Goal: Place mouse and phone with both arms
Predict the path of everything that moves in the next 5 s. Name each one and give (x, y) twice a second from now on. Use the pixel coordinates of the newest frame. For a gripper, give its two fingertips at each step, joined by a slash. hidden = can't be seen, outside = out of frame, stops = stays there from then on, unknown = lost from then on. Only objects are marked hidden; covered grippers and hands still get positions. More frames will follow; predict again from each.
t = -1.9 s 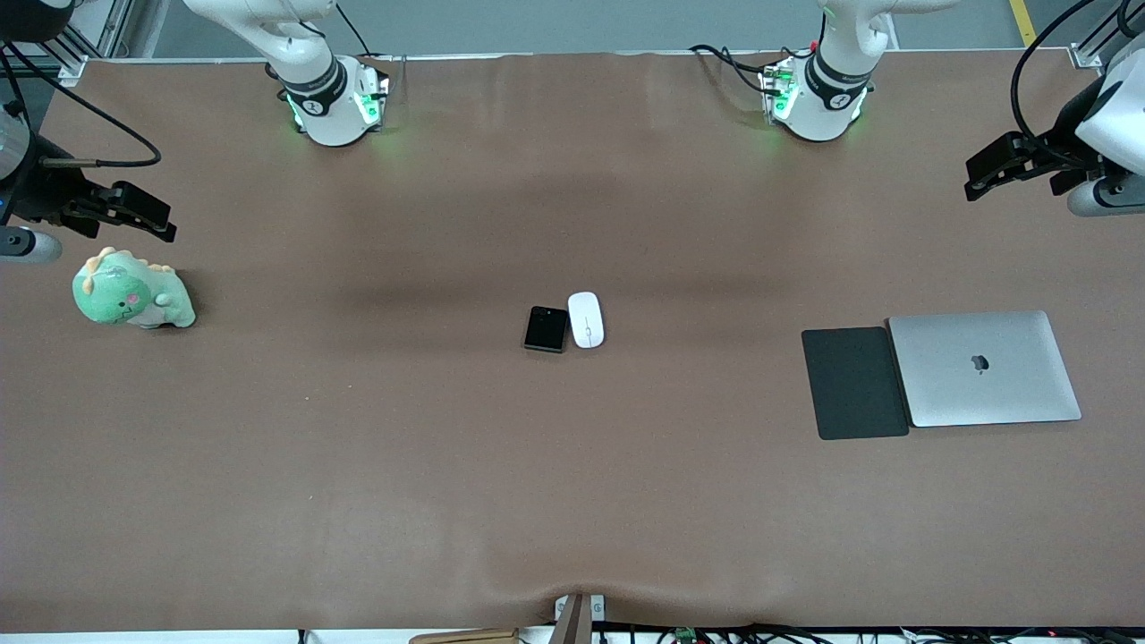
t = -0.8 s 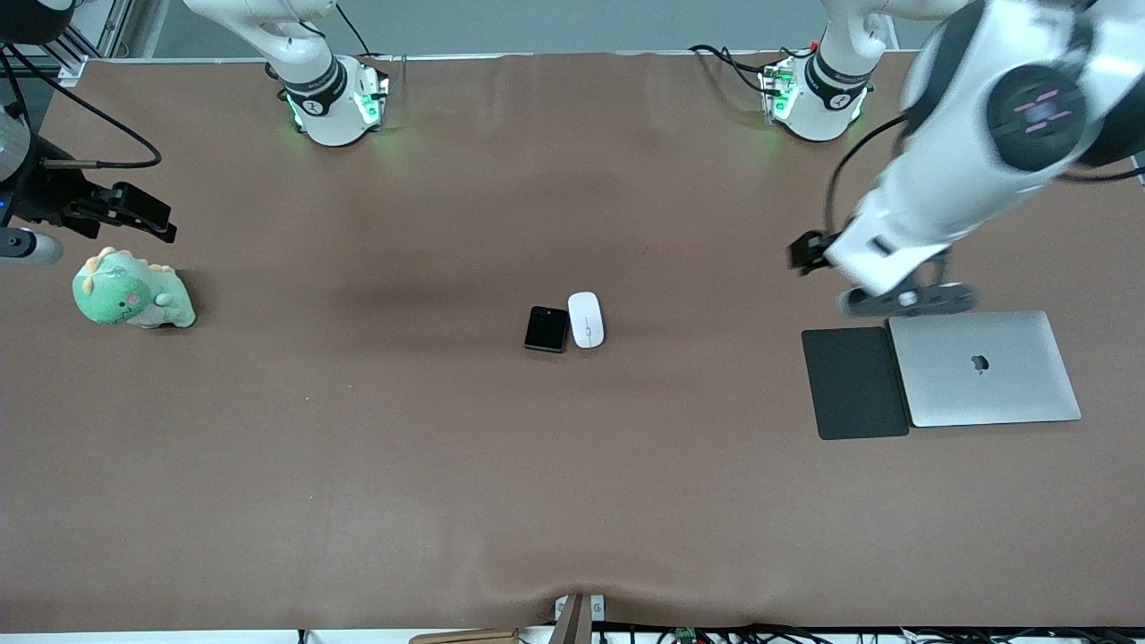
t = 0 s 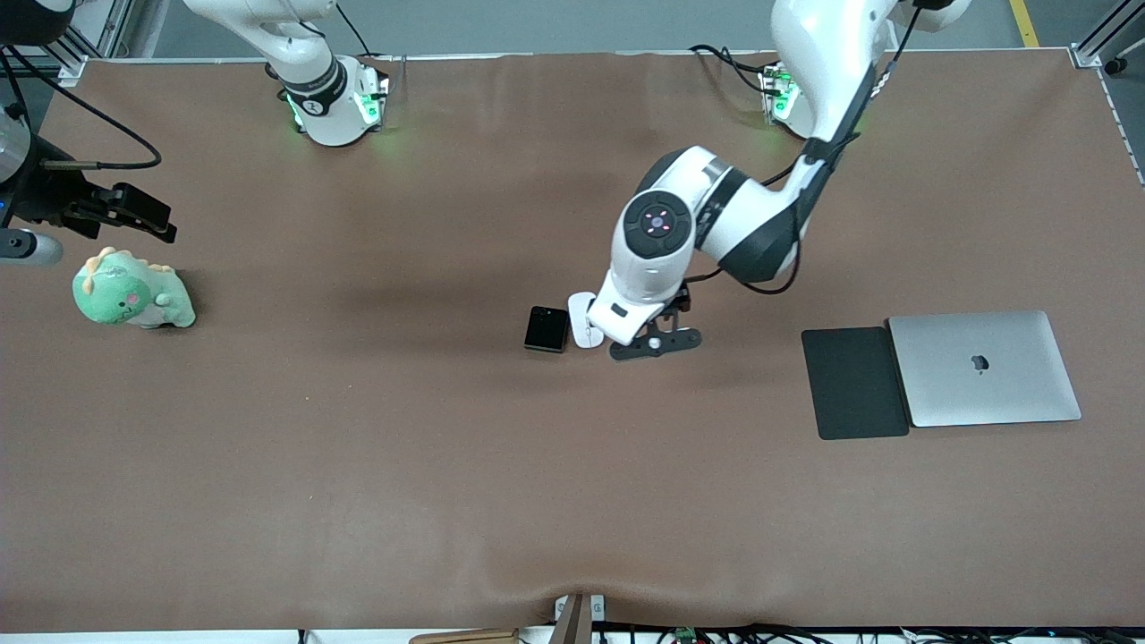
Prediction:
white computer mouse: (585, 318) hidden hidden hidden hidden hidden hidden hidden hidden (879, 383) (867, 383)
robot's left gripper: (607, 324)/(660, 315) (570, 324)/(618, 313) (566, 326)/(609, 316) (567, 325)/(608, 316) (570, 325)/(604, 318) (573, 324)/(601, 318) (589, 340)/(618, 335) (685, 377)/(719, 373) (798, 390)/(833, 385) (872, 393)/(905, 390) (852, 391)/(884, 389)
robot's right gripper: (102, 232)/(171, 236) (102, 233)/(172, 237) (104, 234)/(173, 237) (105, 235)/(175, 239) (106, 236)/(175, 239) (112, 239)/(180, 242) (160, 257)/(226, 256) (300, 315)/(360, 307) (420, 339)/(473, 332) (479, 338)/(528, 331) (506, 338)/(553, 336)

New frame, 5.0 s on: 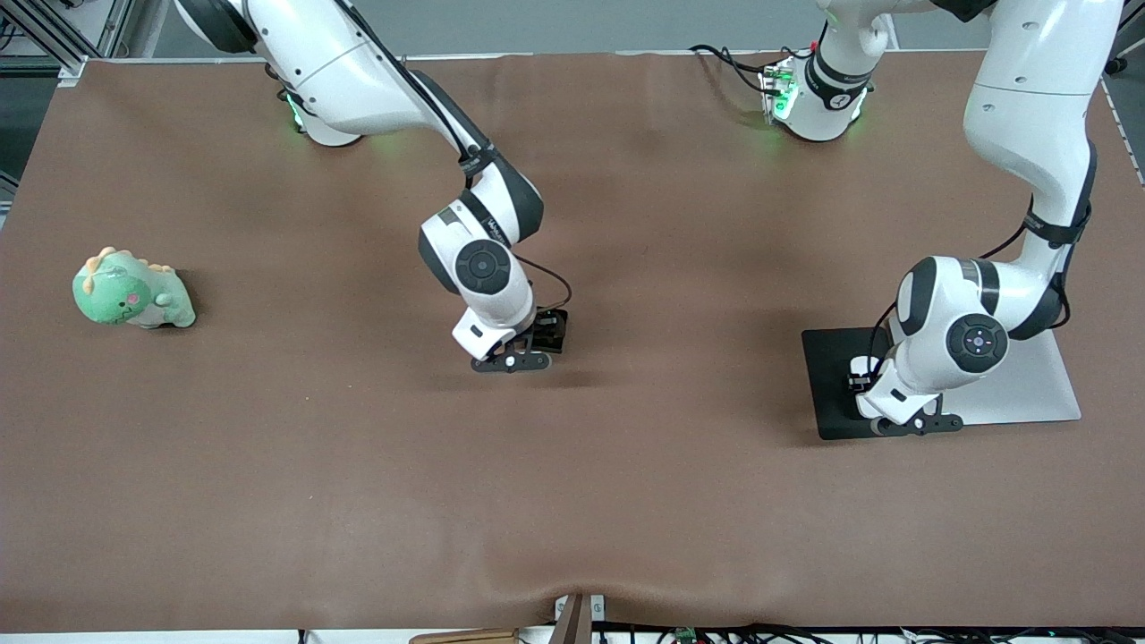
small black phone: (546, 329) (546, 329) (546, 329) (546, 329) (469, 341) (392, 352) (305, 345) (237, 325) (226, 329) stops
robot's left gripper: (854, 391)/(886, 389) (843, 387)/(887, 384) (886, 410)/(941, 404) (984, 361)/(1057, 348) (1002, 272)/(1080, 259) (999, 245)/(1079, 235) (994, 243)/(1073, 233) (994, 243)/(1072, 233) (994, 243)/(1073, 233) (1001, 237)/(1079, 227) (1004, 233)/(1083, 222)
robot's right gripper: (503, 339)/(550, 337) (522, 327)/(567, 330) (524, 331)/(567, 337) (528, 334)/(568, 340) (506, 350)/(543, 359) (401, 370)/(442, 376) (276, 354)/(317, 355) (209, 328)/(247, 327) (211, 339)/(246, 337) (209, 340)/(244, 338) (202, 339)/(239, 337)

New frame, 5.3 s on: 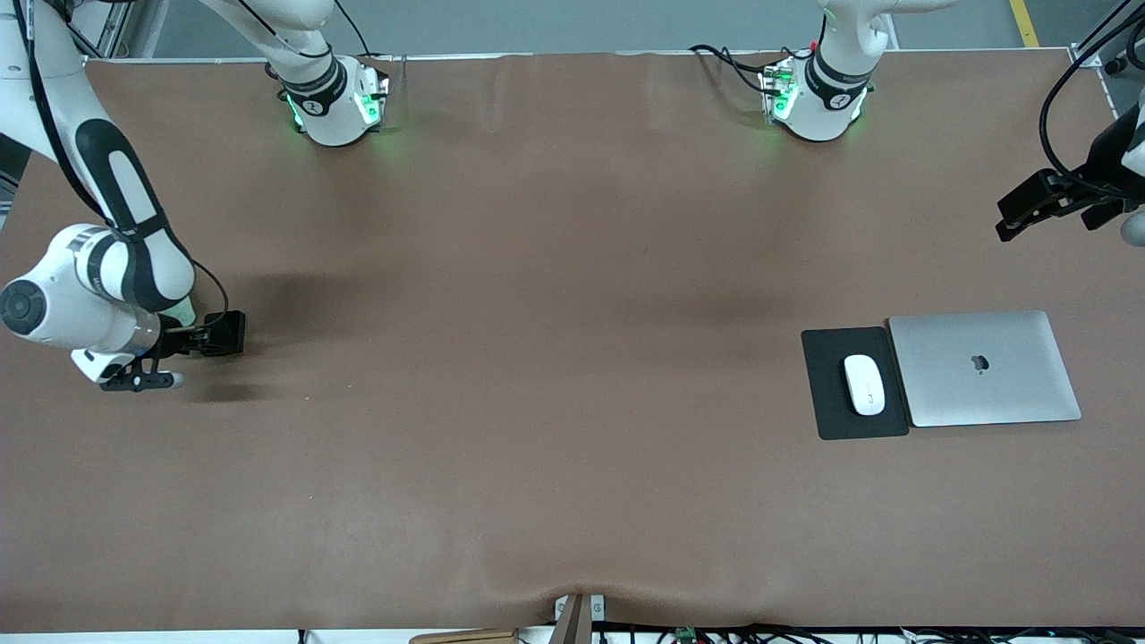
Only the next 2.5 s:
robot's left gripper: (1004, 235)/(1083, 224) (1007, 240)/(1087, 230) (1012, 241)/(1090, 230) (988, 235)/(1067, 226) (959, 224)/(1037, 218) (956, 222)/(1034, 217)
robot's right gripper: (187, 349)/(231, 346) (141, 365)/(193, 360) (147, 345)/(207, 345) (131, 291)/(194, 295) (126, 256)/(194, 255) (103, 239)/(173, 238)

